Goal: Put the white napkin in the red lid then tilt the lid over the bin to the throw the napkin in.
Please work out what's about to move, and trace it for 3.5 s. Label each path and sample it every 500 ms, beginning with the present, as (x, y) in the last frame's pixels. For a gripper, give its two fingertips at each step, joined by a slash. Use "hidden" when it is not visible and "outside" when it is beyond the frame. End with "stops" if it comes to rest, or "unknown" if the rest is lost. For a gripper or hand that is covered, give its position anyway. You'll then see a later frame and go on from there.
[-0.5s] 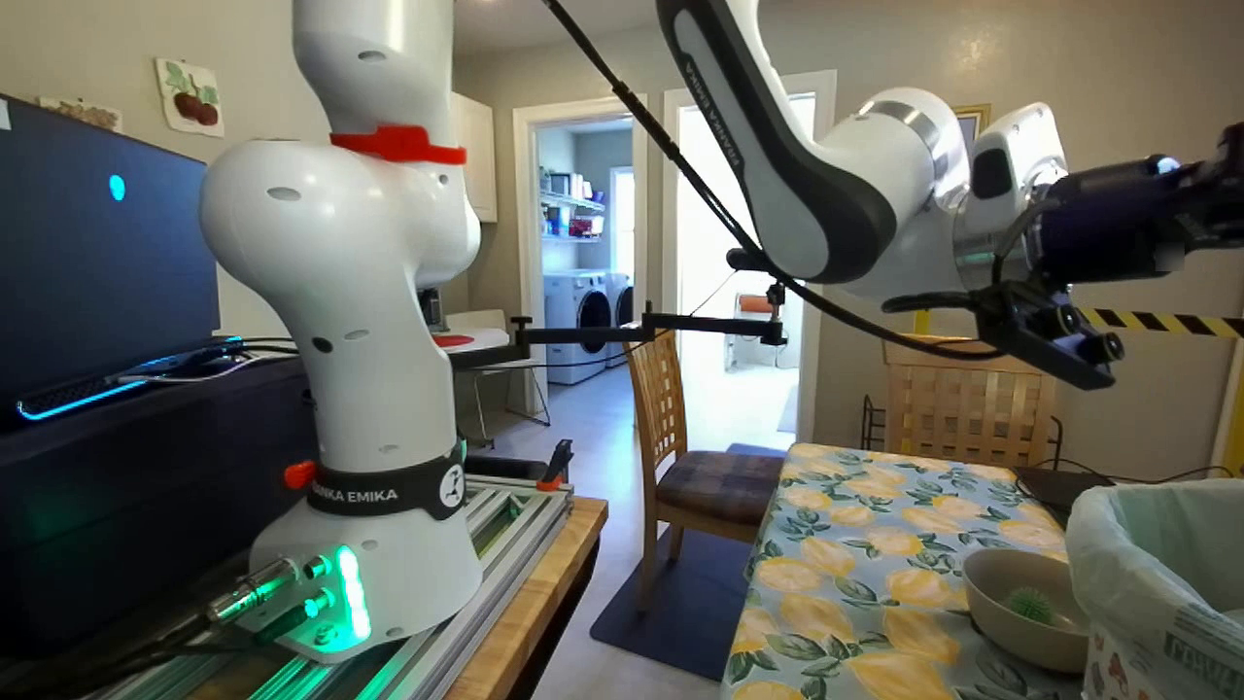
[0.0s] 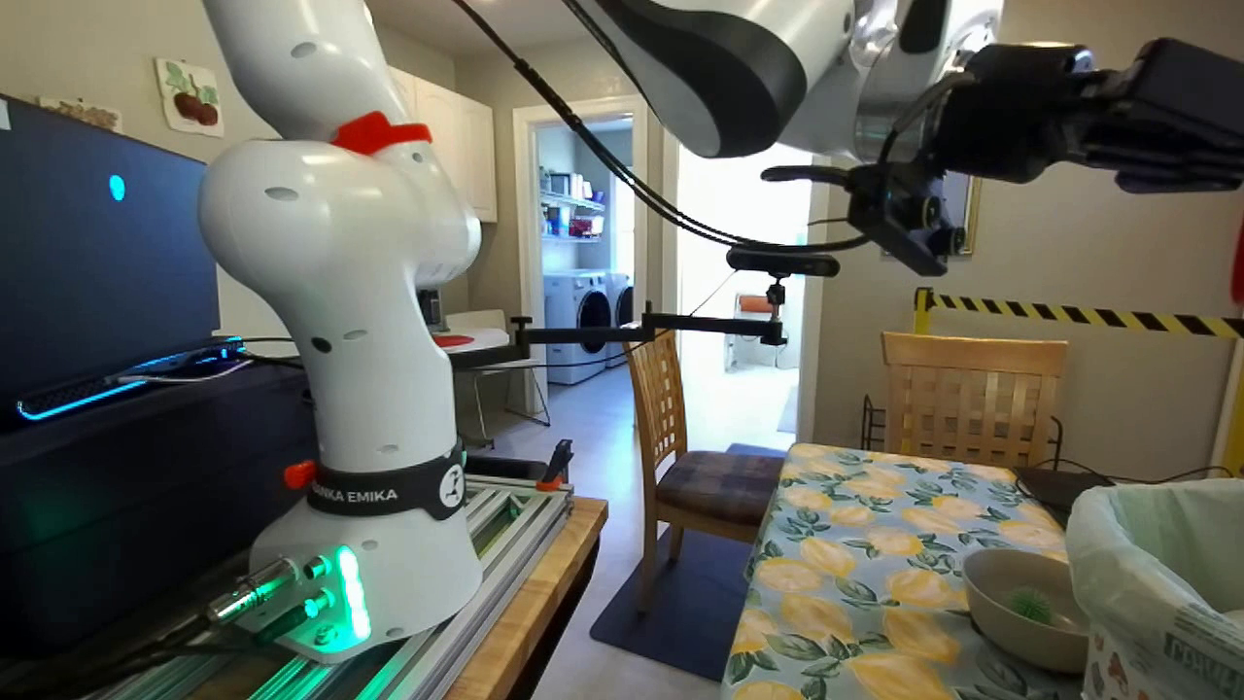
red lid: (1240, 262) (1170, 397) (1100, 531) (1005, 596) (909, 662) hidden hidden hidden
gripper: outside outside (1165, 546)/(1158, 543) outside/(1007, 698) outside outside outside outside

